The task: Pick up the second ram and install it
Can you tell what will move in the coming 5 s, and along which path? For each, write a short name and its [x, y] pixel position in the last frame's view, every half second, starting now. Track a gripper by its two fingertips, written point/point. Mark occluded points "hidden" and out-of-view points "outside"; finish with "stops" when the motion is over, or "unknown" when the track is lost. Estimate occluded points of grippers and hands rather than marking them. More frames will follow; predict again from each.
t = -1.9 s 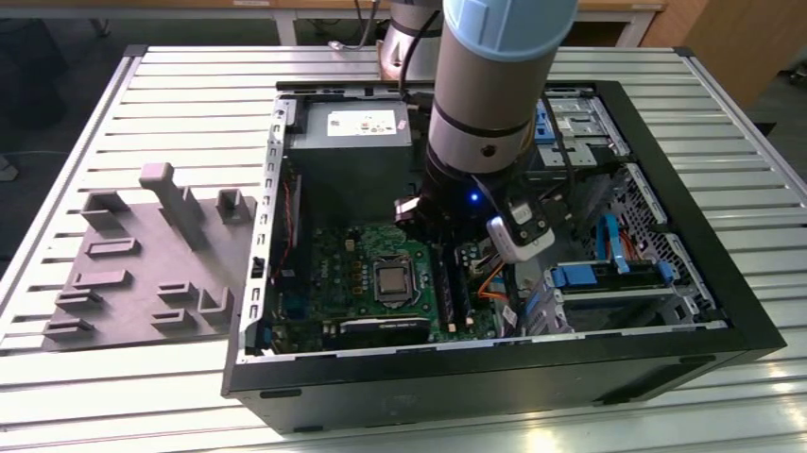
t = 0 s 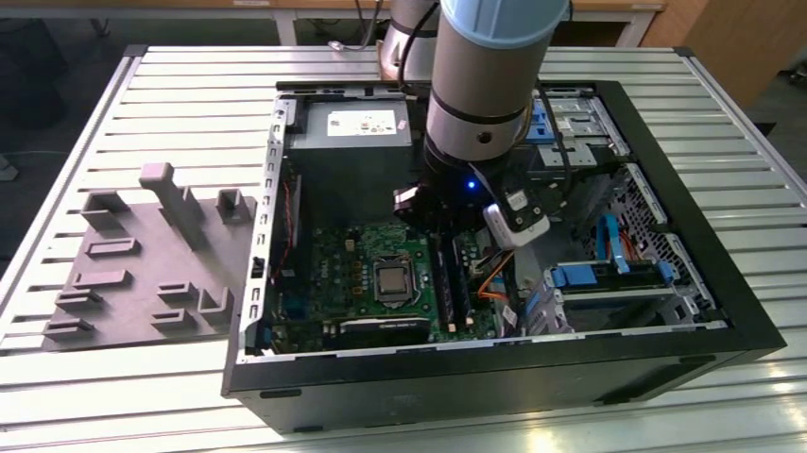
gripper: [445, 248]/[444, 248] [444, 246]/[444, 246] [444, 244]/[444, 244] [444, 242]/[443, 242] [443, 238]/[442, 238] stops

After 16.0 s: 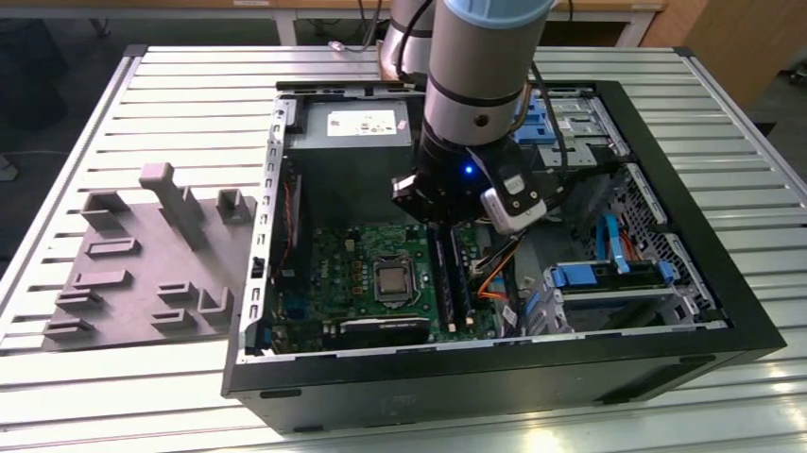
gripper: [443, 238]/[443, 238] [443, 239]/[443, 240] [444, 240]/[443, 240] [444, 241]/[443, 241] [444, 243]/[444, 243] [444, 245]/[444, 245] [445, 246]/[444, 246] [445, 248]/[444, 248] [445, 250]/[445, 250] stops

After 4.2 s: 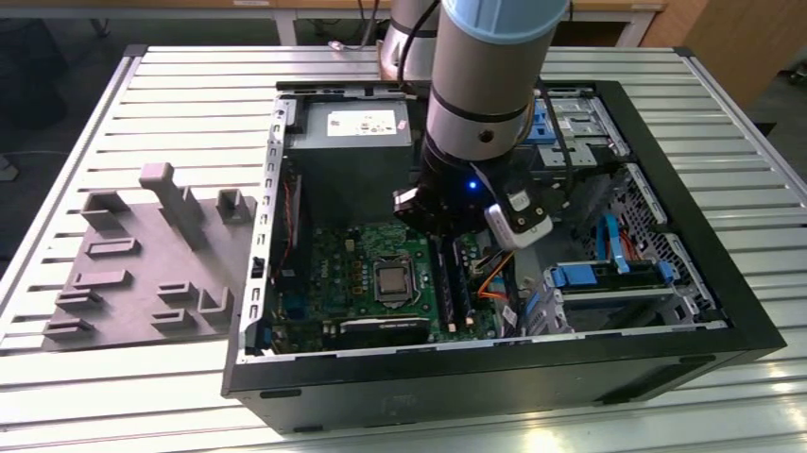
gripper: [445, 251]/[445, 251] [446, 253]/[445, 253] [446, 255]/[446, 255] [447, 257]/[446, 257] [447, 259]/[446, 259] [447, 261]/[447, 261] [447, 262]/[447, 262] [448, 264]/[447, 264] stops

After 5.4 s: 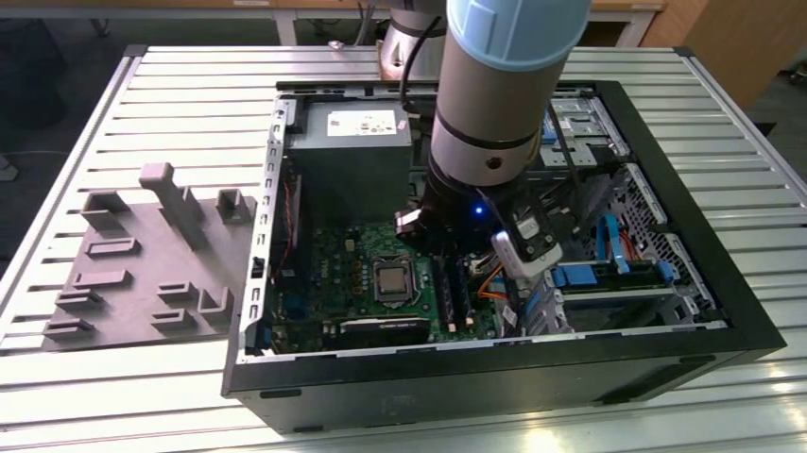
gripper: [449, 270]/[448, 270] [449, 272]/[449, 272] [449, 273]/[449, 273] [450, 275]/[449, 275] [450, 276]/[449, 276] [450, 277]/[449, 277] [450, 279]/[450, 279] [451, 281]/[450, 281] [451, 283]/[451, 283] stops

